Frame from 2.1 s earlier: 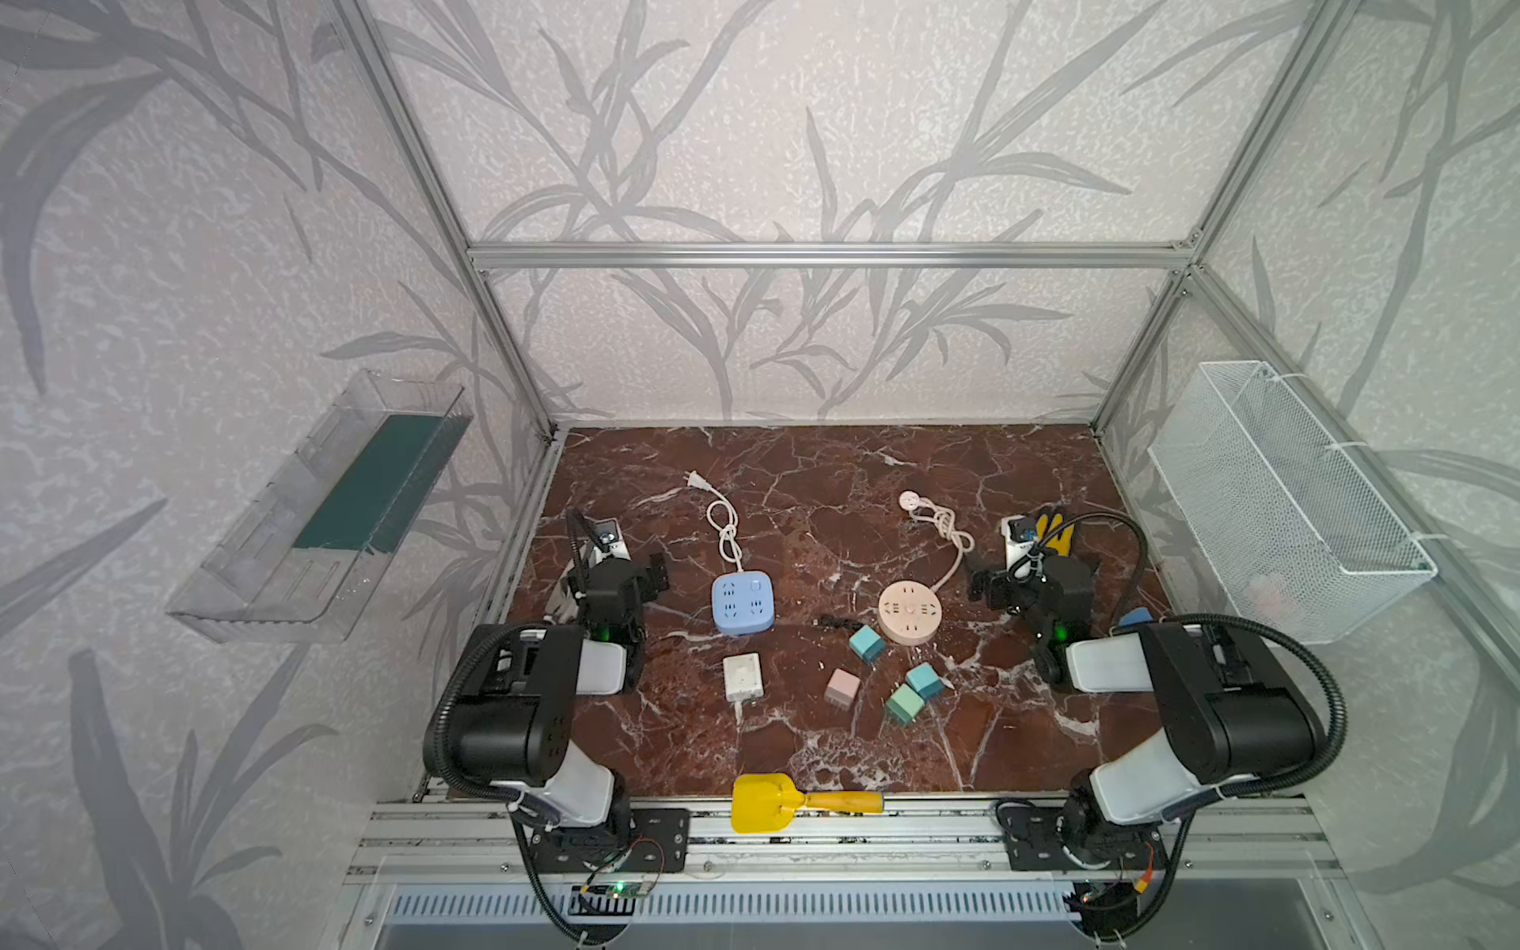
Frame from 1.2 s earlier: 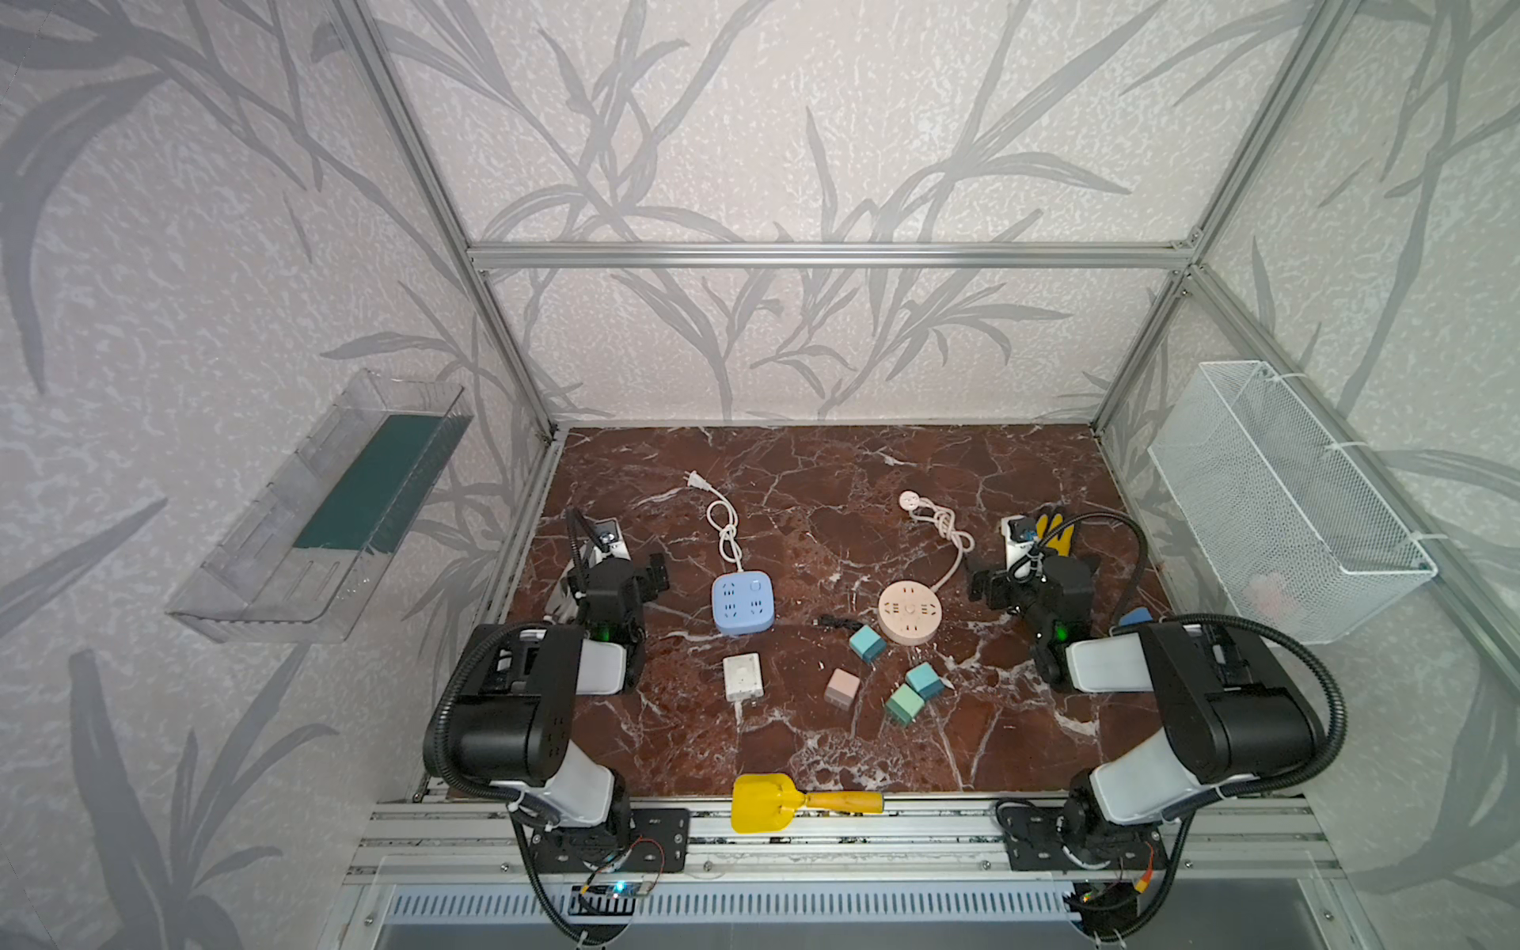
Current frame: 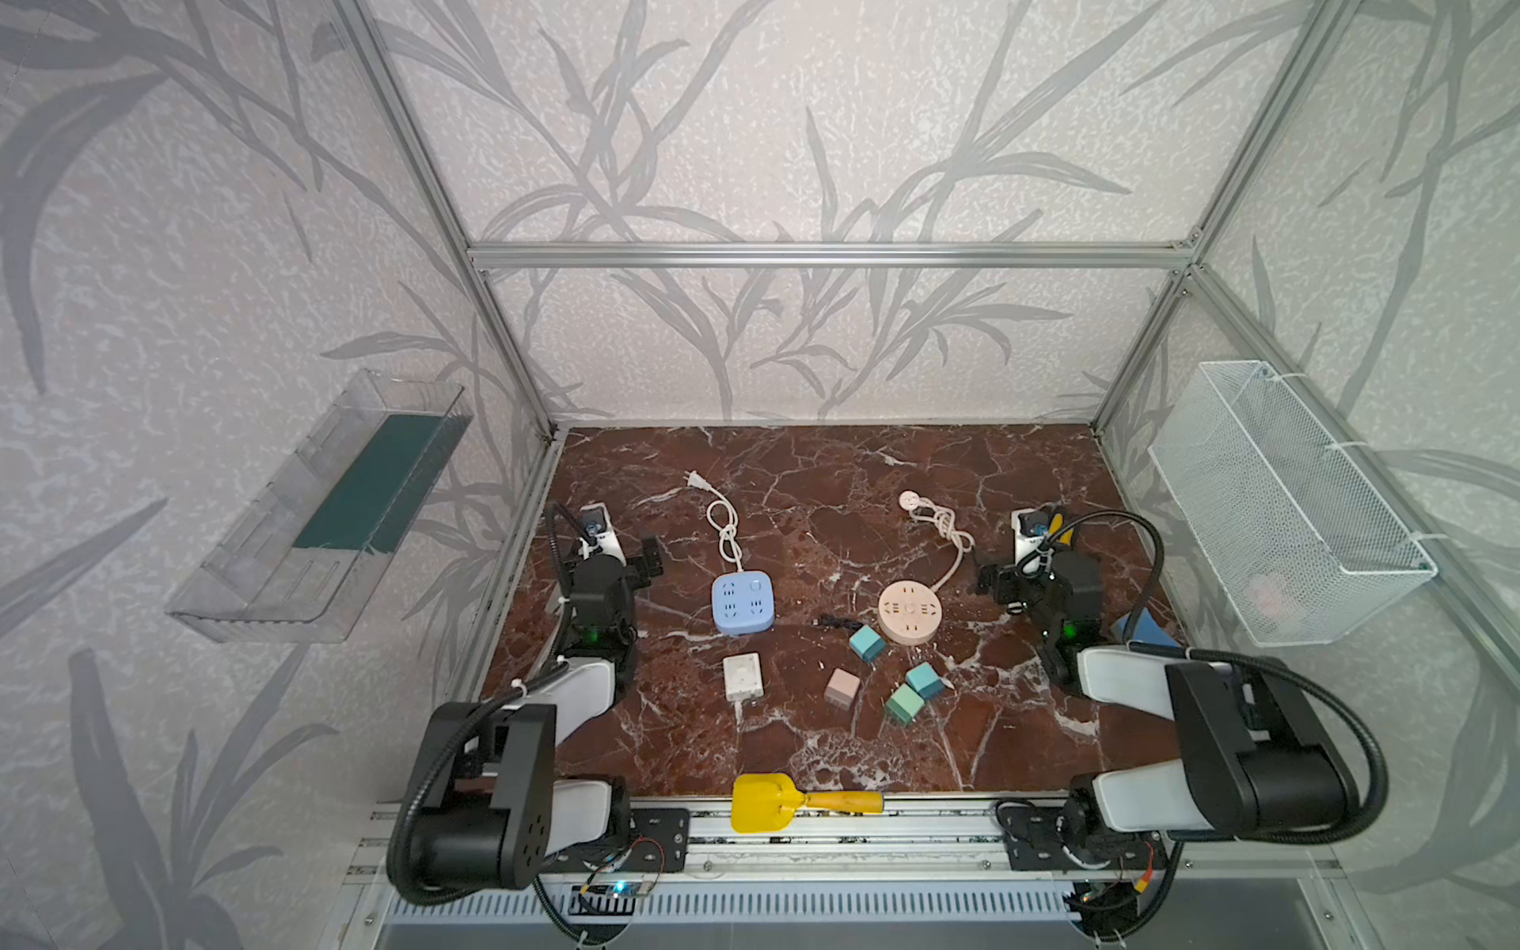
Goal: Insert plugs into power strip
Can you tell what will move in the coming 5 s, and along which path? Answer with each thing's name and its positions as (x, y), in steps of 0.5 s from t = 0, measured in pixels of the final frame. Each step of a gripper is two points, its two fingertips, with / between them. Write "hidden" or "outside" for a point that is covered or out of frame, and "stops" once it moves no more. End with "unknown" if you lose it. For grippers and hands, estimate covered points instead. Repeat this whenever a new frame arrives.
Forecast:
robot's left gripper: (577, 540)/(640, 528) (597, 511)/(656, 488) (669, 549)/(724, 529) (709, 576)/(758, 566) (731, 602)/(775, 595) (739, 607)/(782, 601) (740, 609)/(783, 603) (739, 615)/(782, 609) (739, 617)/(782, 612) (742, 616)/(782, 611) (771, 599)/(799, 596)
robot's right gripper: (974, 549)/(1030, 539) (992, 502)/(1049, 512) (960, 584)/(1010, 608) (922, 646)/(962, 658) (943, 669)/(944, 669) (930, 670)/(952, 672) (918, 665)/(947, 658) (909, 677)/(936, 667) (910, 686)/(936, 676) (911, 686)/(934, 677) (898, 620)/(923, 616)

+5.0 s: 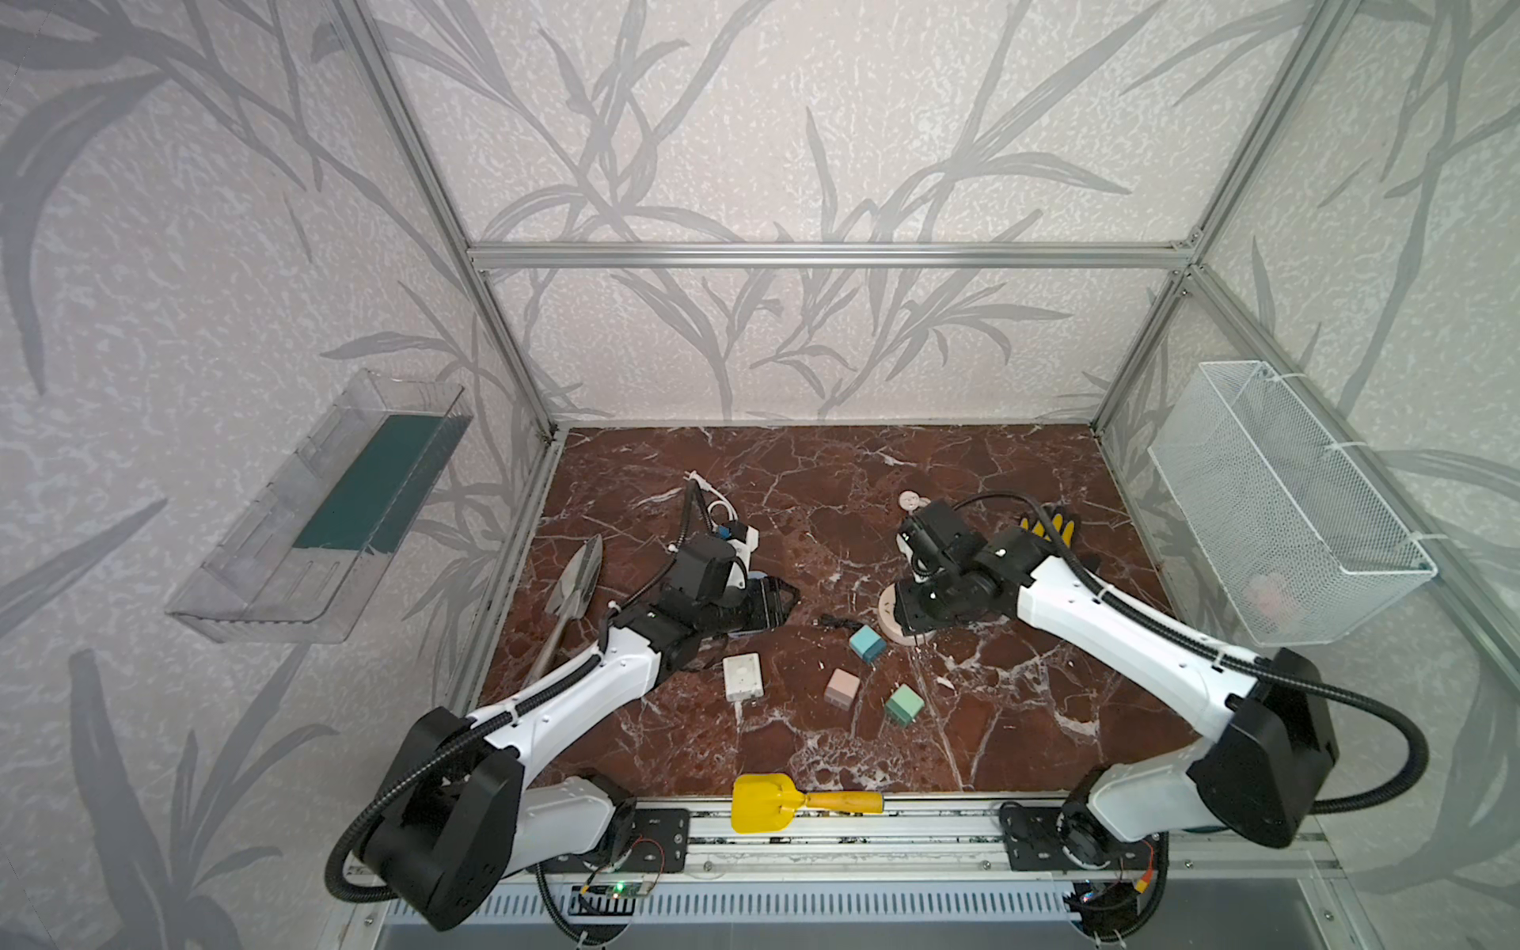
teal plug adapter: hidden (881, 596) (852, 582) (835, 579) (823, 581) (817, 584) (817, 586) (830, 589) (847, 608) (853, 617) (860, 627)
robot's left gripper: (771, 599)/(799, 596) (801, 578)/(826, 580) (807, 580)/(830, 583) (811, 585)/(833, 588) (811, 589)/(831, 591) (816, 589)/(831, 590) (819, 586)/(830, 587) (827, 589)/(838, 598) (842, 614)/(850, 624) (850, 622)/(857, 634) (855, 628)/(861, 639)
robot's right gripper: (898, 620)/(923, 615) (867, 581)/(891, 589) (839, 566)/(860, 580) (820, 565)/(840, 580) (811, 566)/(831, 581) (808, 577)/(827, 592) (799, 567)/(827, 592) (859, 549)/(880, 577) (875, 589)/(888, 615) (870, 599)/(883, 627) (858, 608)/(870, 633)

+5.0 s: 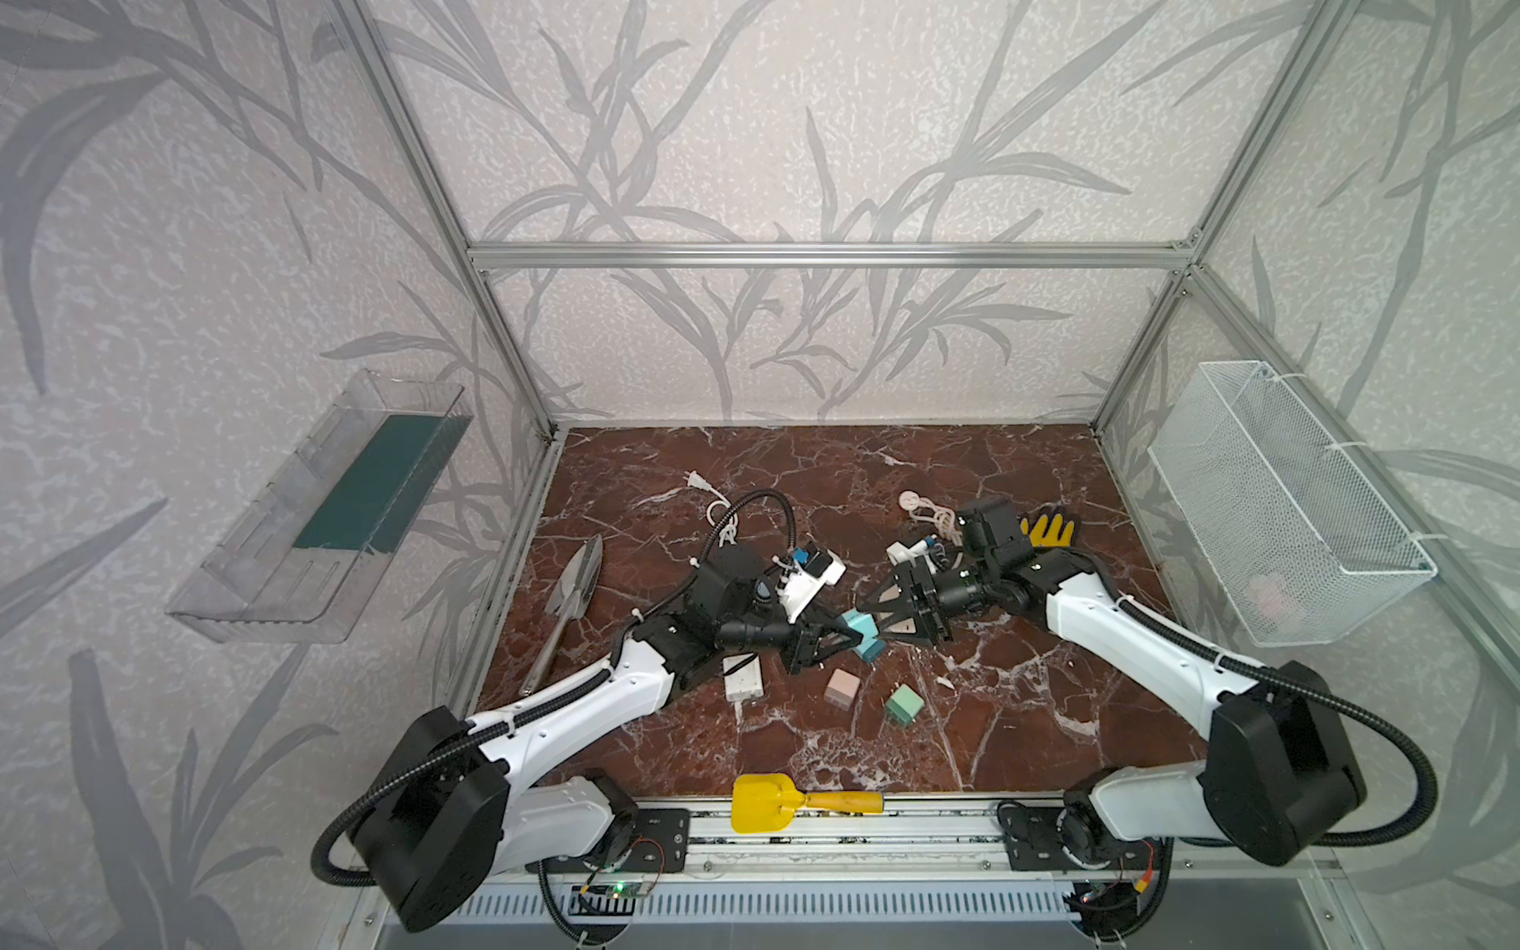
teal plug adapter: (860, 627) (860, 629) (862, 622) (875, 584) hidden hidden hidden hidden hidden hidden hidden
robot's left gripper: (855, 628)/(861, 639) (853, 628)/(860, 640) (852, 626)/(859, 637) (756, 566)/(812, 571) (735, 572)/(784, 570) (740, 578)/(785, 577) (746, 580)/(790, 579) stops
robot's right gripper: (858, 608)/(870, 633) (849, 612)/(860, 635) (847, 615)/(858, 635) (864, 573)/(880, 585) (891, 551)/(916, 554) (894, 564)/(919, 566) (892, 573)/(917, 574) (898, 574)/(922, 575) stops

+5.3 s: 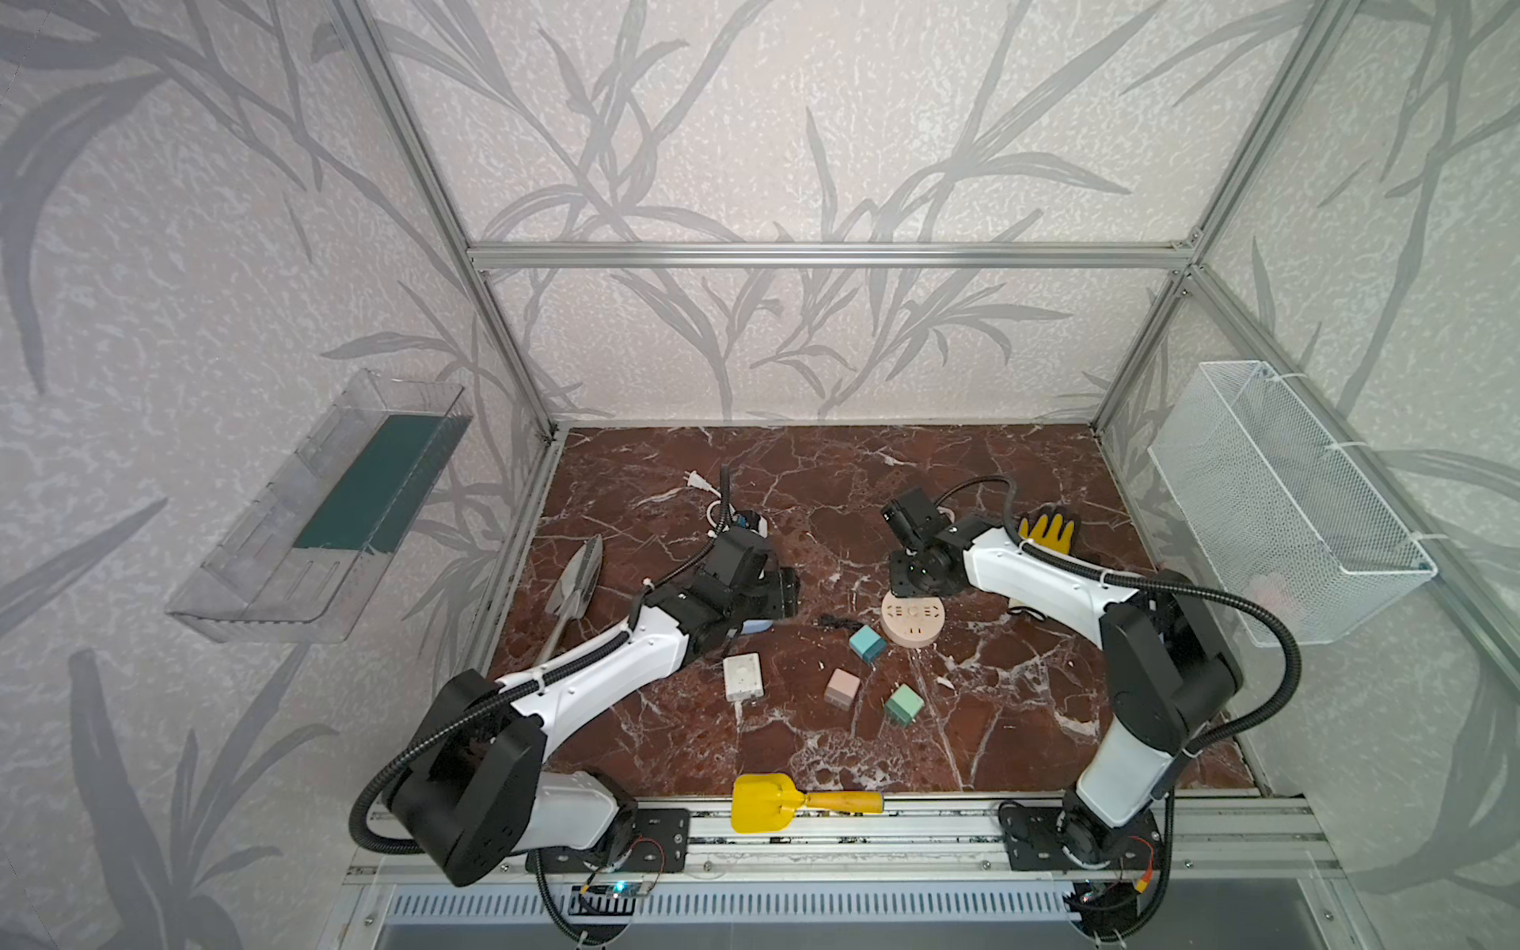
robot's left gripper: (756, 584)/(798, 583) (758, 586)/(800, 585) (751, 588)/(806, 588) (747, 588)/(803, 588) (734, 584)/(792, 582) (746, 579)/(798, 580) (797, 635)/(836, 649) (834, 668)/(865, 686) (859, 678)/(891, 699) (865, 683)/(897, 706) (876, 684)/(907, 707)
robot's right gripper: (899, 584)/(923, 584) (901, 591)/(925, 592) (900, 586)/(924, 587) (901, 594)/(925, 594) (897, 594)/(935, 593) (908, 577)/(946, 577) (931, 610)/(964, 611) (939, 640)/(969, 643) (943, 652)/(970, 655) (949, 664)/(977, 668) (948, 670)/(975, 674)

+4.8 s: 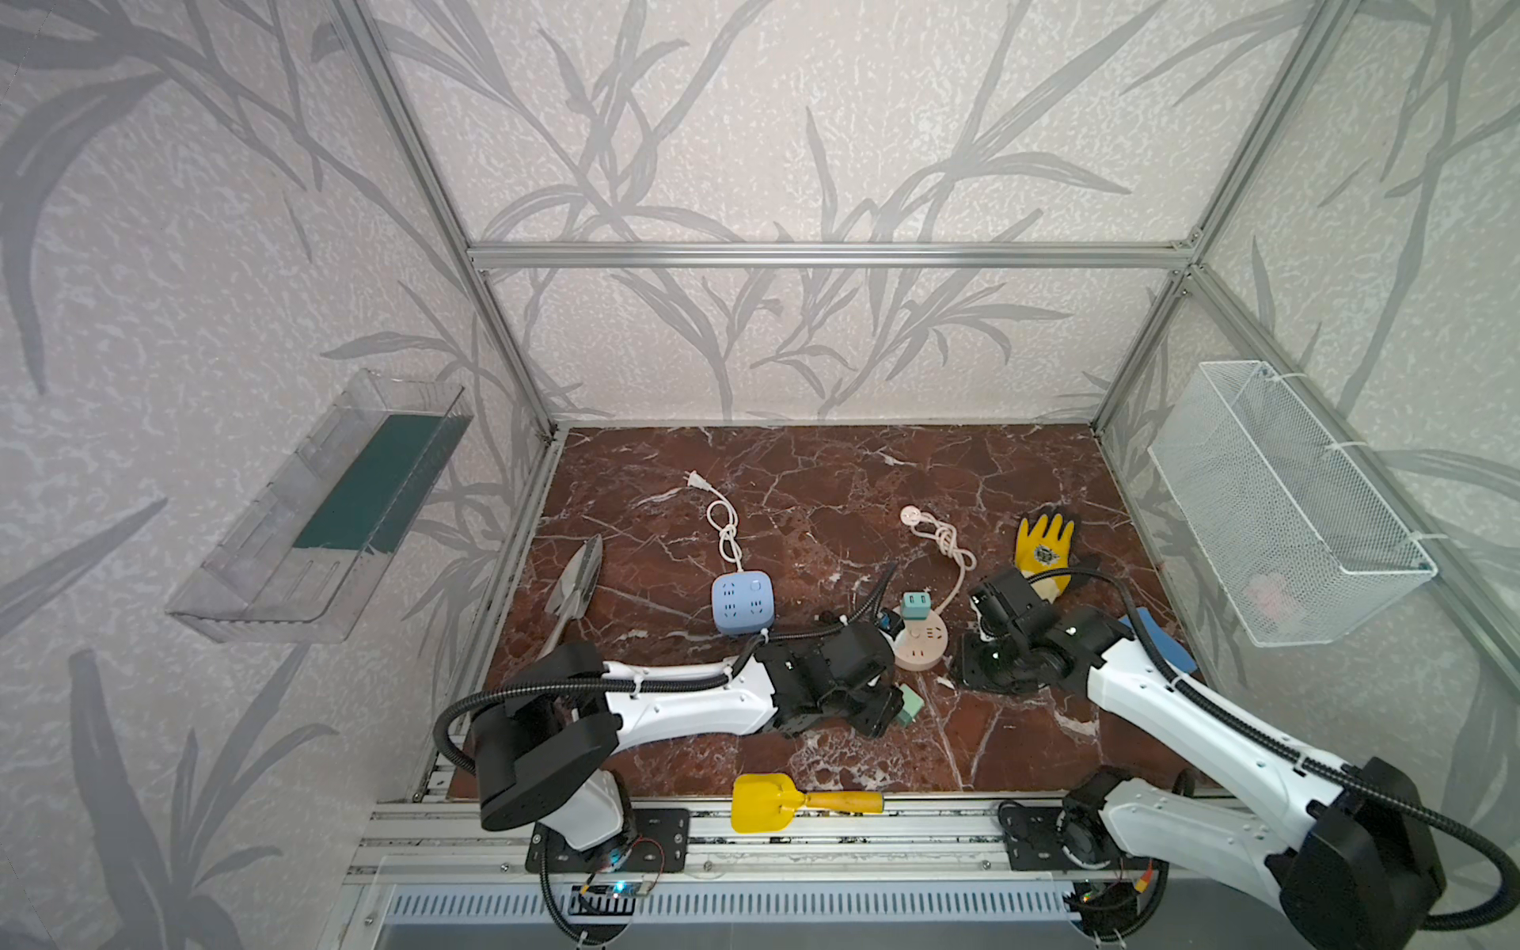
green plug adapter: (905, 703) hidden hidden hidden hidden (903, 701) (906, 697) (910, 695) (912, 693) (913, 688) (927, 665)
robot's left gripper: (870, 683)/(901, 706) (885, 687)/(914, 711) (883, 698)/(911, 721) (887, 698)/(912, 720) (891, 701)/(911, 718) (885, 703)/(903, 722) (896, 696)/(913, 717) (899, 691)/(915, 712) (901, 690)/(918, 711) (898, 688)/(914, 708) (798, 590)/(857, 614)
robot's right gripper: (950, 671)/(977, 676) (951, 671)/(978, 676) (948, 669)/(975, 674) (947, 668)/(973, 674) (945, 667)/(971, 673) (926, 676)/(947, 683) (906, 680)/(924, 690) (906, 684)/(922, 693) (903, 687)/(917, 696) (903, 687)/(912, 693) (922, 653)/(933, 659)

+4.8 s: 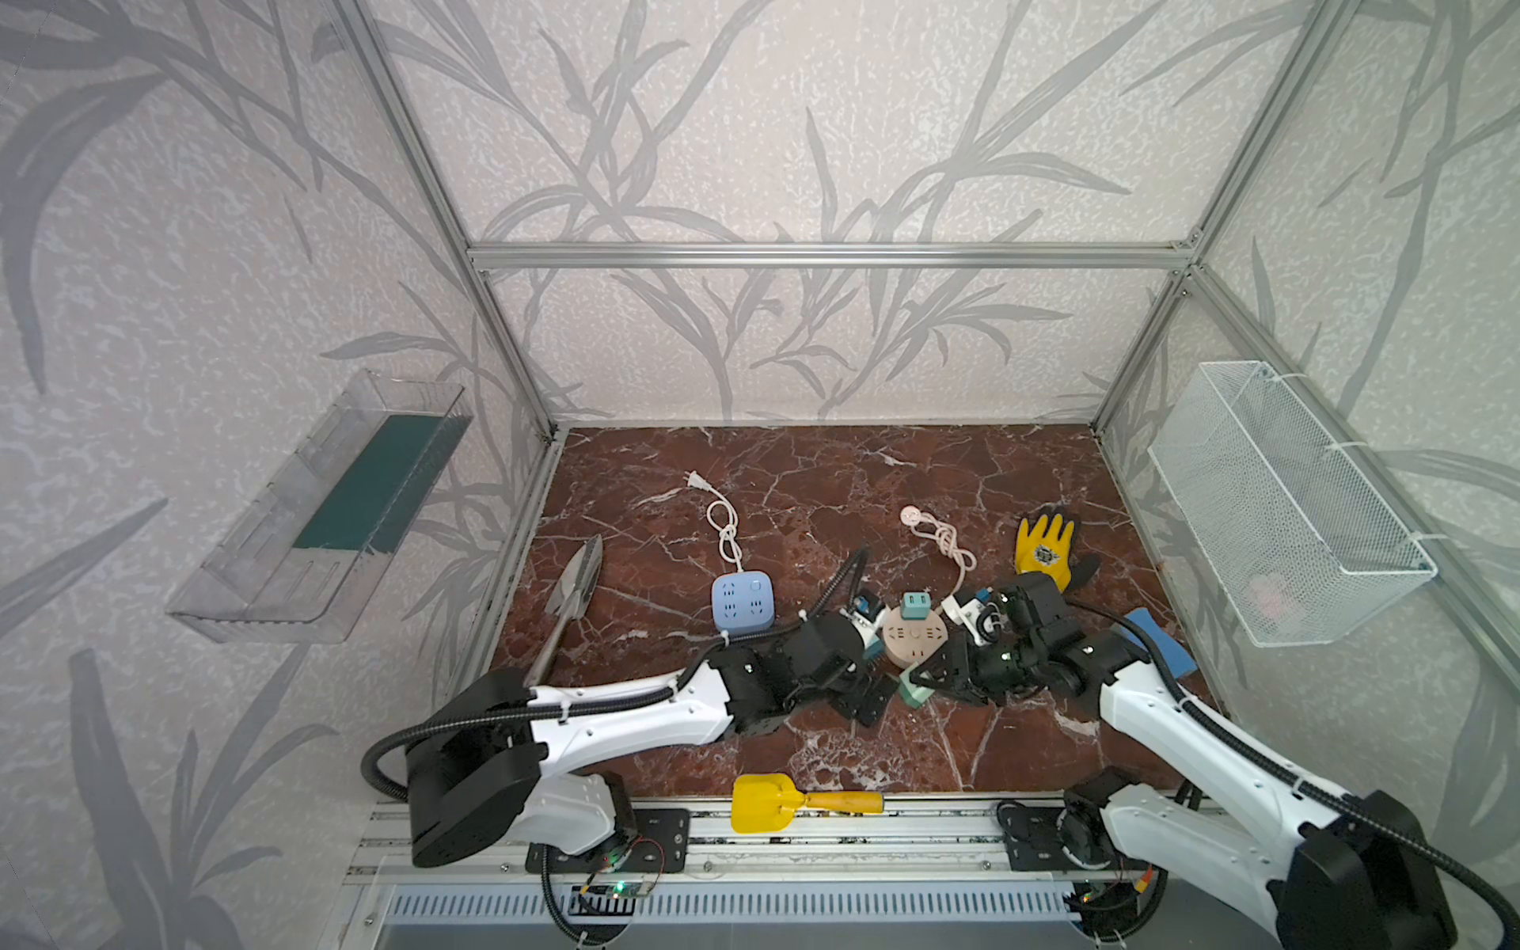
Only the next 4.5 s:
green plug adapter: (917, 686) (939, 641) (951, 626) (951, 623) (945, 625) hidden hidden hidden hidden hidden
robot's left gripper: (847, 642)/(897, 683) (777, 585)/(838, 599) (784, 584)/(840, 591) (793, 595)/(847, 603) (794, 608)/(846, 615) stops
robot's right gripper: (910, 680)/(921, 686) (937, 630)/(951, 636) (948, 617)/(964, 622) (947, 615)/(963, 619) (940, 623)/(956, 626) stops

